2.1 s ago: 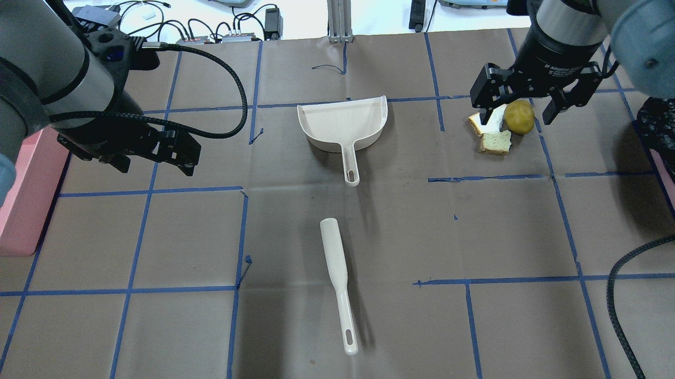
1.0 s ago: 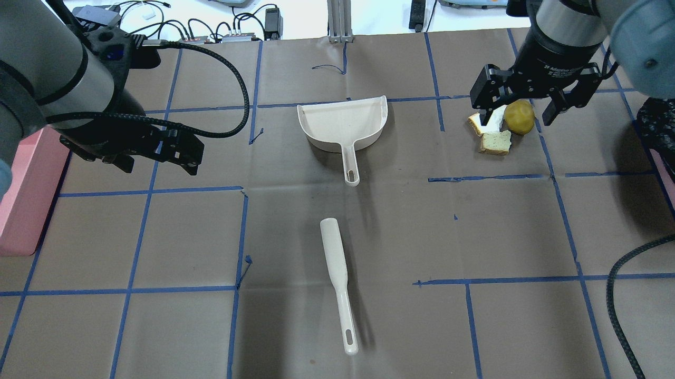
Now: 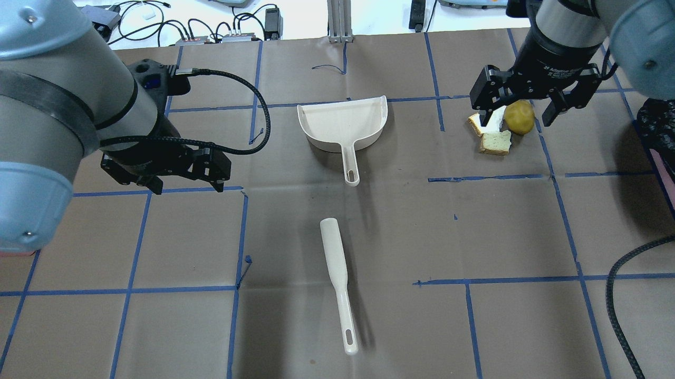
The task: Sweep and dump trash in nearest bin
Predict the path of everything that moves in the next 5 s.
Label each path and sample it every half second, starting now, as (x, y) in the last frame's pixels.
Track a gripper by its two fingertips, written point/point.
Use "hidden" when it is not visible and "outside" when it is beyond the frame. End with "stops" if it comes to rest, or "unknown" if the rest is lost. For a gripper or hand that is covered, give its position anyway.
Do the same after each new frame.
robot's left gripper: (160, 190)/(217, 188) (212, 221)/(267, 218) (253, 253)/(304, 247) (281, 275)/(330, 266) (304, 297)/(350, 289) (311, 310)/(356, 302) (326, 311)/(371, 305) (323, 322)/(365, 314) (326, 326)/(359, 319) (343, 325)/(357, 322) (344, 325)/(358, 322)

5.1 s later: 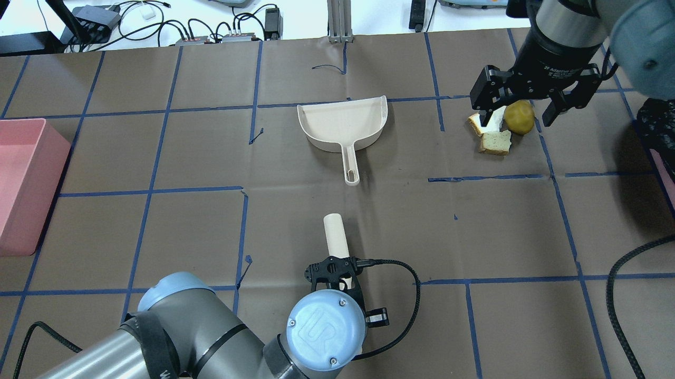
white hand brush: (344, 280) (313, 253) (265, 189) (218, 125) (201, 120) (196, 125) (197, 127) stops
robot's left gripper: (342, 325)/(356, 323) (314, 304)/(329, 302) (259, 232)/(276, 232) (202, 178)/(221, 177) (183, 170)/(202, 170) (178, 174)/(196, 172) stops
robot's right gripper: (483, 123)/(541, 123) (483, 123)/(541, 123) (485, 121)/(543, 120) (486, 110)/(544, 109) (448, 107)/(501, 106) (375, 119)/(423, 117) (339, 136)/(381, 131) (325, 153)/(364, 150) (328, 159)/(365, 155) stops

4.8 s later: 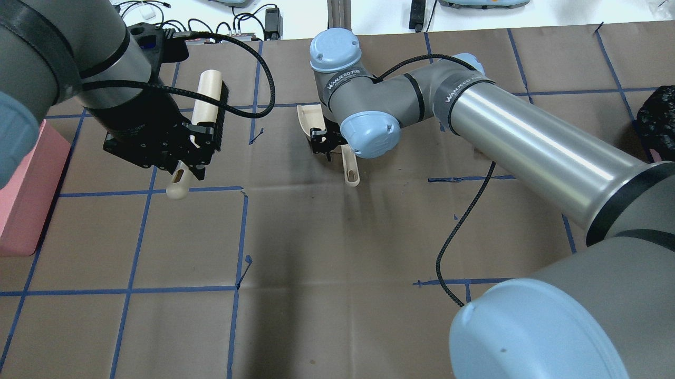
white hand brush: (200, 130) (200, 130) (200, 130) (200, 130) (201, 129) (204, 129) (205, 130) (208, 131) (213, 133) (219, 135) (228, 138)
white dustpan: (344, 128) (344, 128) (344, 126) (346, 109) (353, 95) (378, 90) (414, 93) (465, 101) (535, 110) (605, 119) (634, 133)
robot's left gripper: (181, 177)/(199, 176) (181, 177)/(199, 176) (181, 177)/(199, 176) (181, 177)/(199, 175) (182, 176)/(200, 175) (185, 176)/(203, 175) (187, 178)/(204, 177) (192, 177)/(210, 176) (198, 178)/(215, 176) (201, 182)/(218, 180) (209, 186)/(226, 184)
robot's right gripper: (330, 159)/(366, 156) (335, 159)/(361, 157) (342, 158)/(355, 157) (343, 143)/(356, 141) (354, 127)/(369, 125) (378, 122)/(394, 120) (437, 119)/(453, 115) (529, 141)/(545, 134) (626, 149)/(639, 137) outside outside

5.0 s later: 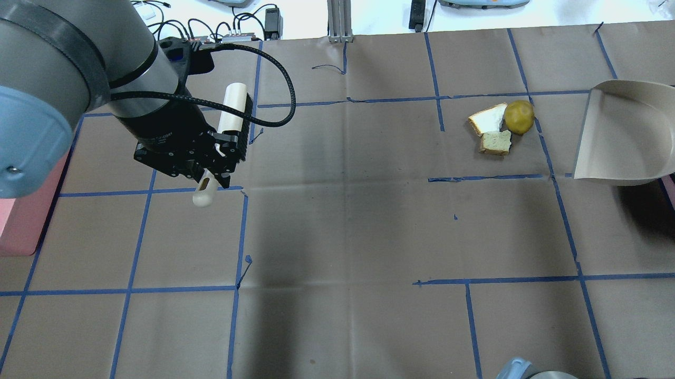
white hand brush: (226, 139) (261, 129) (316, 107) (372, 84) (417, 84) (444, 89) (454, 99) (460, 110) (466, 121) (469, 129) (473, 138)
white dustpan: (634, 133) (633, 135) (617, 132) (600, 130) (592, 127) (587, 125) (584, 124) (582, 124) (579, 124) stops
robot's left gripper: (208, 186)/(225, 184) (251, 172)/(267, 171) (303, 155)/(318, 153) (360, 126)/(374, 126) (408, 123)/(422, 123) (432, 128)/(445, 128) (446, 135)/(458, 135) (450, 151)/(461, 151) (454, 156)/(465, 157) (457, 167)/(468, 168) (475, 173)/(486, 174)
robot's right gripper: outside outside outside (669, 123)/(667, 110) (659, 115)/(655, 103) (651, 113)/(647, 101) (647, 111)/(643, 100) (637, 110)/(632, 98) (636, 110)/(631, 98) stops

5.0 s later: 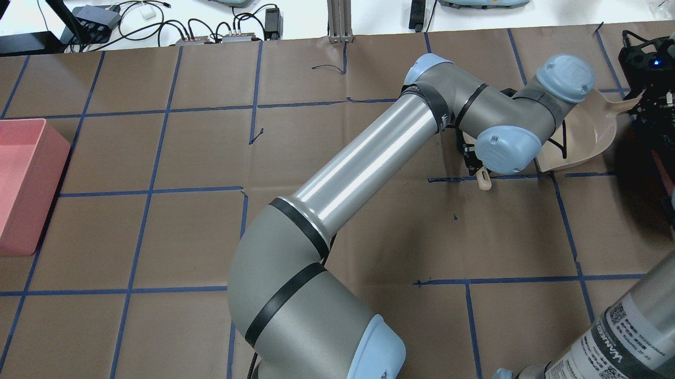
white hand brush: (471, 137) (500, 147) (528, 156) (556, 152) (573, 157) (558, 140) (517, 141) (514, 148) (514, 149) (510, 159) (522, 166)
robot's left gripper: (473, 173)/(484, 174) (499, 180)/(510, 180) (525, 192)/(538, 192) (551, 197)/(564, 196) (583, 197)/(597, 194) (562, 185)/(576, 182) (516, 181)/(529, 179) (515, 188)/(527, 187) (515, 189)/(527, 187) (513, 192)/(530, 190) (518, 195)/(530, 194)

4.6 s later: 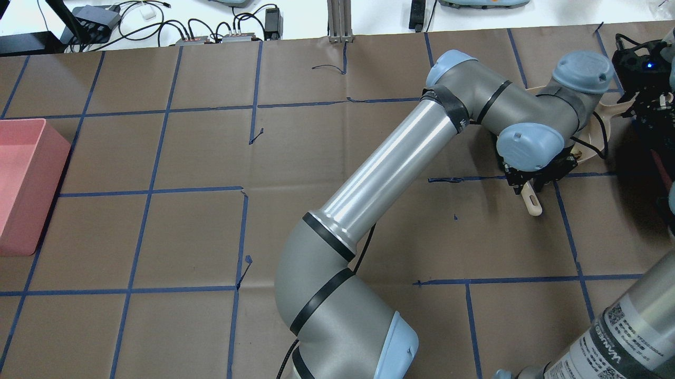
white hand brush: (509, 160) (524, 166) (538, 173) (568, 177) (557, 156) (495, 116) (417, 74) (341, 41) (268, 81) (209, 114) (276, 178)
white dustpan: (568, 130) (568, 130) (568, 130) (568, 130) (568, 130) (566, 127) (558, 119) (553, 111) (564, 104) (573, 99) (604, 106)
yellow-brown potato: hidden hidden hidden hidden hidden (566, 106) (558, 99) (553, 92) (562, 84) (571, 78) (601, 84)
triangular bread slice: hidden hidden hidden hidden hidden (556, 127) (548, 121) (542, 114) (550, 108) (557, 102) (588, 109)
small bread chunk: hidden hidden hidden hidden hidden (568, 150) (561, 143) (556, 137) (564, 132) (571, 127) (603, 135)
robot's left gripper: (513, 192)/(530, 190) (518, 195)/(530, 194) (531, 197)/(543, 195) (569, 204)/(582, 202) (552, 187)/(566, 186) (499, 148)/(512, 146) (427, 98)/(441, 96) (329, 81)/(344, 79) (224, 95)/(240, 93) (210, 167)/(225, 166) (291, 236)/(305, 235)
robot's right gripper: (625, 114)/(621, 103) (625, 115)/(620, 104) (625, 115)/(620, 104) (625, 115)/(620, 104) (625, 115)/(620, 104) (623, 115)/(619, 104) (617, 110)/(613, 98) (612, 106)/(608, 94) (625, 99)/(621, 86) (648, 98)/(644, 84) outside

